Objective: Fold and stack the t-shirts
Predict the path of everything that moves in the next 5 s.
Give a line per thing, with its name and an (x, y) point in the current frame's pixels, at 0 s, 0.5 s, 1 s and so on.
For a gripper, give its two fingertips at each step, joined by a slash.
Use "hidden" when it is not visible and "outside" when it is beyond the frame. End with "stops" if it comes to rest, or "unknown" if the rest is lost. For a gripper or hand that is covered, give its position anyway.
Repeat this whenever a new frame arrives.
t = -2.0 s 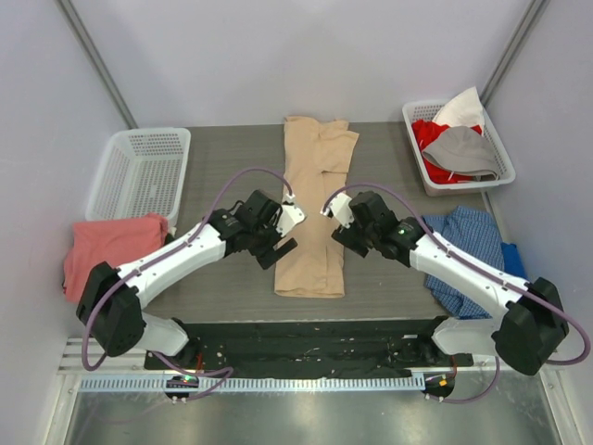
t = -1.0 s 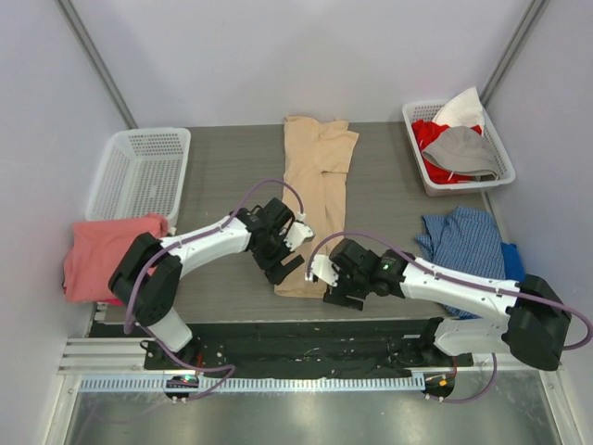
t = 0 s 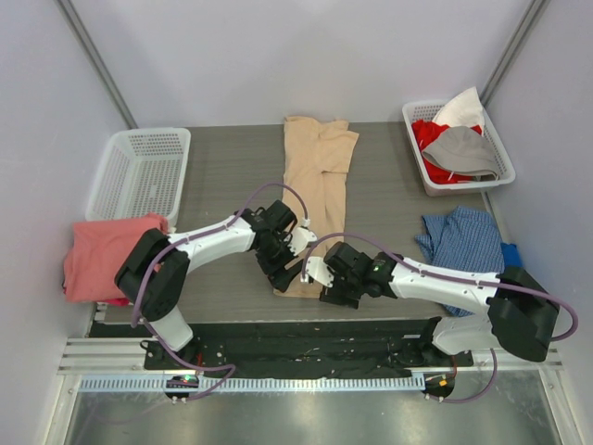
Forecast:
tan t-shirt: (314, 206) (314, 206) (314, 206) (314, 207) (314, 207) (314, 201) (315, 191) (316, 180) (317, 178) (317, 174) (317, 172)
robot's left gripper: (274, 272)/(285, 290) (273, 275)/(283, 292) (277, 282)/(282, 292) (280, 289)/(280, 289) (279, 288)/(279, 288) (280, 276)/(280, 277) (282, 258)/(282, 258) (285, 226)/(285, 226) (288, 203)/(288, 203) (287, 190)/(287, 190) (284, 182)/(289, 187)
robot's right gripper: (343, 298)/(346, 275) (341, 297)/(344, 277) (340, 290)/(341, 283) (340, 287)/(340, 285) (340, 285)/(340, 284) (342, 267)/(343, 266) (346, 248)/(346, 247) (351, 220)/(351, 219) (350, 199)/(350, 198) (346, 190)/(347, 189) (343, 185)/(344, 182)

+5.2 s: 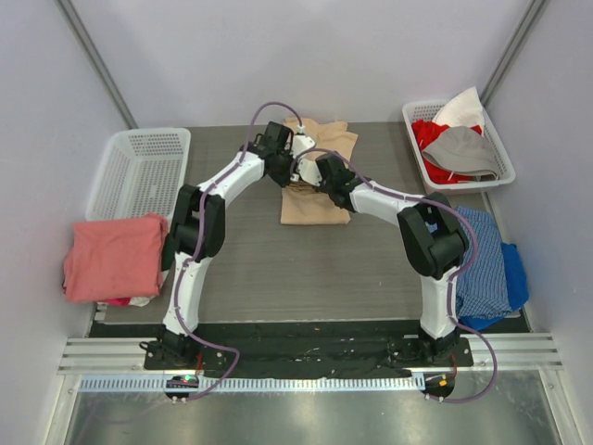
robot's left gripper: (282, 174)/(291, 183) (276, 153)/(289, 164) (267, 151)/(283, 163) (271, 154)/(287, 166) (274, 166)/(288, 178) (275, 170)/(290, 180) (274, 167)/(289, 177) (275, 167)/(289, 177) (277, 160)/(292, 170) (284, 163)/(299, 171) (286, 163)/(300, 173)
robot's right gripper: (343, 183)/(346, 175) (347, 173)/(351, 164) (346, 178)/(351, 169) (341, 178)/(346, 168) (340, 186)/(344, 176) (341, 183)/(346, 174) (341, 178)/(345, 169) (342, 176)/(346, 167) stops

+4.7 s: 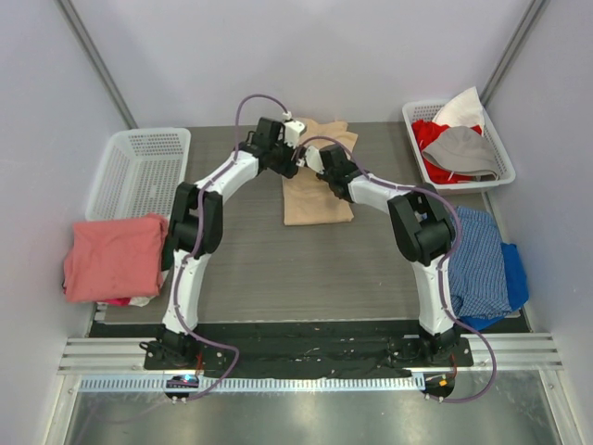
tan t-shirt: (318, 172) (318, 171) (318, 171) (318, 171) (318, 171) (318, 171) (317, 171) (316, 172) (312, 188) (308, 210) (306, 216)
robot's left gripper: (284, 163)/(299, 172) (287, 163)/(301, 172) (283, 162)/(297, 172) (273, 164)/(289, 175) (278, 200)/(292, 211) (282, 209)/(295, 219) (284, 210)/(296, 219) (292, 216)/(294, 218) (289, 237)/(289, 237) (279, 265)/(280, 265) (280, 254)/(280, 254)
robot's right gripper: (344, 175)/(349, 166) (345, 175)/(350, 166) (353, 169)/(359, 160) (355, 202)/(361, 193) (345, 219)/(350, 210) (346, 224)/(350, 215) (347, 224)/(350, 216) (349, 215)/(349, 215) (344, 229)/(344, 229) (338, 264)/(338, 264) (345, 260)/(345, 260)

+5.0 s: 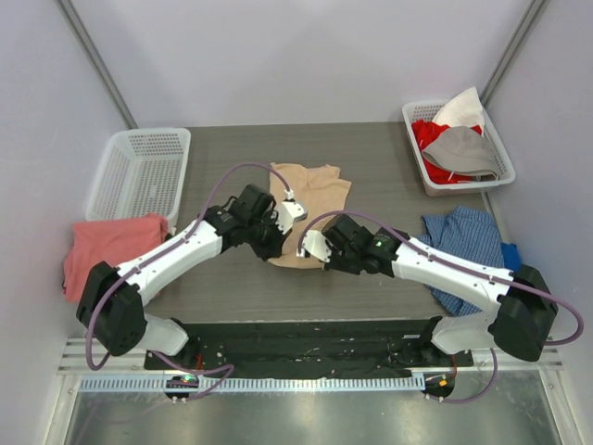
tan t-shirt: (306, 216) (307, 199) (305, 191) (304, 188) (303, 186) (304, 189) (304, 193) (303, 193) (304, 186) (305, 177) (306, 170)
robot's left gripper: (280, 254)/(280, 254) (282, 227)/(282, 227) (279, 182)/(279, 182) (281, 179)/(281, 179) (276, 179)/(277, 179) (271, 211)/(271, 212) (274, 209)/(274, 209) (279, 202)/(279, 202) (282, 185)/(282, 185) (284, 165)/(284, 165) (285, 148)/(285, 148)
robot's right gripper: (345, 260)/(345, 260) (345, 219)/(345, 219) (344, 181)/(344, 181) (343, 179)/(343, 179) (341, 185)/(341, 185) (332, 213)/(332, 213) (333, 218)/(333, 218) (338, 201)/(338, 201) (340, 182)/(340, 182) (342, 169)/(342, 169) (344, 153)/(344, 153)

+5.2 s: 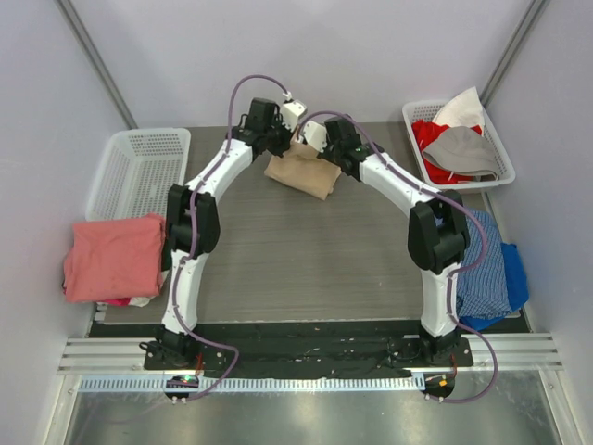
tan t-shirt: (306, 169) (308, 163) (309, 159) (310, 156) (310, 155) (310, 155) (309, 155) (310, 155) (310, 160) (309, 181) (307, 214)
robot's left gripper: (288, 146)/(288, 146) (291, 138)/(292, 139) (288, 132)/(293, 137) (276, 116)/(297, 133) (272, 112)/(294, 128) (264, 98)/(289, 109) (273, 105)/(298, 121) (290, 135)/(310, 153) (291, 149)/(308, 169) (291, 171)/(306, 192) (281, 211)/(297, 232)
robot's right gripper: (344, 151)/(344, 151) (346, 145)/(346, 145) (347, 145)/(347, 145) (353, 142)/(355, 140) (359, 138)/(365, 128) (357, 154)/(364, 144) (349, 157)/(363, 143) (354, 169)/(368, 154) (358, 167)/(374, 151) (363, 182)/(379, 166) (359, 185)/(376, 170)

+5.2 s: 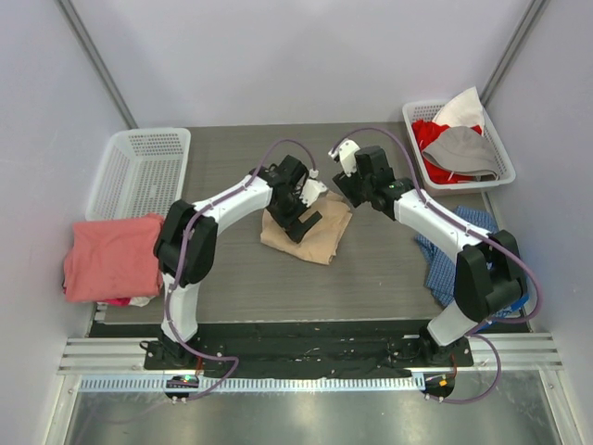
tan t-shirt: (307, 227) (307, 227) (307, 227) (307, 227) (307, 227) (307, 227) (307, 226) (306, 220) (305, 214) stops
robot's left gripper: (282, 221)/(300, 241) (297, 214)/(319, 229) (303, 197)/(324, 214) (298, 193)/(319, 211) (289, 197)/(310, 216) (290, 201)/(311, 220) (295, 199)/(315, 218) (296, 187)/(316, 206) (287, 168)/(309, 188) (256, 169)/(279, 186) (251, 185)/(272, 196)
robot's right gripper: (353, 193)/(370, 178) (349, 200)/(367, 186) (351, 210)/(369, 196) (353, 215)/(370, 201) (354, 218)/(371, 204) (355, 221)/(373, 207) (356, 223)/(373, 208) (356, 226)/(373, 212) (354, 224)/(370, 210) (330, 213)/(345, 198) (321, 211)/(334, 196)

